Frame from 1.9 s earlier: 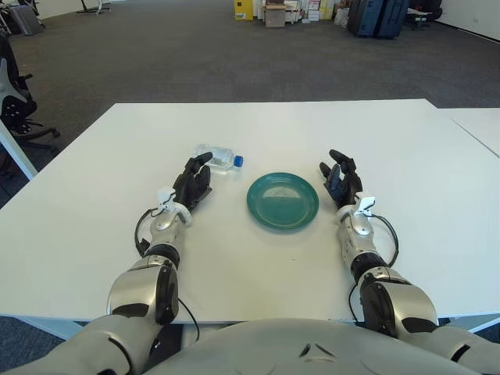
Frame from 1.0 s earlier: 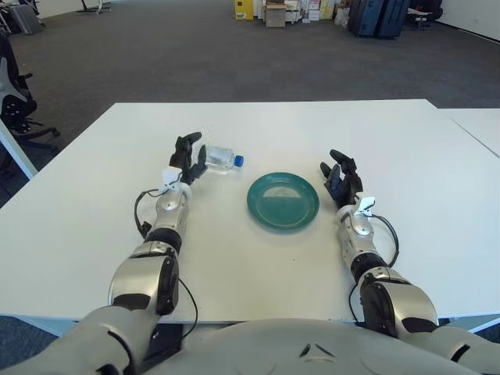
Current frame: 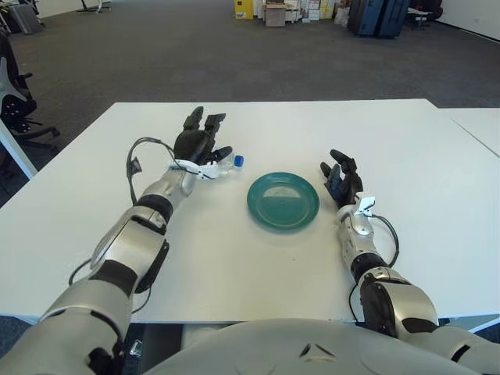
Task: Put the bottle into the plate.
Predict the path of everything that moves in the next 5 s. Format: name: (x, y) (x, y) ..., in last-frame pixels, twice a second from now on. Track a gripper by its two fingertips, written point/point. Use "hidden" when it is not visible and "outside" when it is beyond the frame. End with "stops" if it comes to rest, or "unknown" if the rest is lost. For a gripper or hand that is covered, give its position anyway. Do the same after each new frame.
clear plastic bottle with blue cap: (218, 158) (218, 158) (218, 158) (218, 158) (218, 158) (218, 158) (215, 163) (214, 167) (212, 168) (221, 158) (234, 146)
left gripper: (232, 148)/(226, 115) (234, 161)/(240, 115) (224, 173)/(230, 131) (230, 176)/(228, 139) (230, 174)/(222, 142) (232, 174)/(223, 143) (222, 175)/(225, 150) (216, 182)/(229, 155) (211, 184)/(230, 157) (223, 177)/(240, 149) (238, 167)/(253, 139)
right gripper: (322, 163)/(331, 151) (320, 163)/(330, 151) (317, 164)/(329, 151) (315, 166)/(329, 152) (314, 167)/(329, 152) (314, 168)/(330, 153) (312, 169)/(329, 153) (310, 172)/(328, 154) stops

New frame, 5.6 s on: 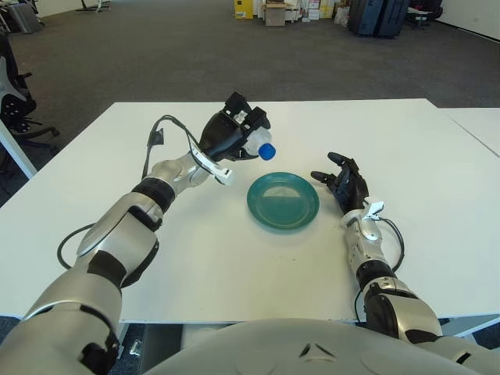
clear plastic bottle with blue cap: (248, 132) (261, 134) (273, 146) (284, 180) (283, 183) (276, 189) (277, 194) (279, 201) stops
left gripper: (257, 155)/(269, 127) (271, 159)/(282, 127) (280, 170)/(295, 141) (286, 202)/(305, 177) (283, 205)/(305, 180) (276, 210)/(298, 186) (275, 211)/(298, 186) (272, 208)/(298, 178) (269, 189)/(295, 158) (259, 154)/(277, 124) (235, 137)/(244, 115)
right gripper: (311, 173)/(328, 154) (311, 173)/(327, 154) (312, 172)/(329, 154) (314, 170)/(330, 153) (316, 170)/(332, 154) (317, 171)/(334, 154) (322, 169)/(339, 154) (328, 166)/(345, 153) (328, 165)/(344, 153) (326, 165)/(342, 153) (324, 165)/(338, 152)

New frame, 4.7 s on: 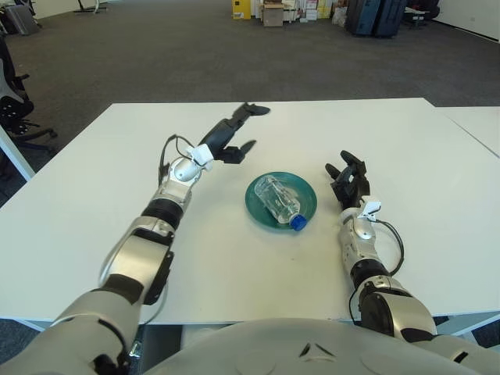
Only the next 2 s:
left gripper: (255, 141)/(270, 110) (227, 138)/(233, 121) (221, 152)/(225, 138) (216, 165)/(219, 152) (215, 166)/(217, 152)

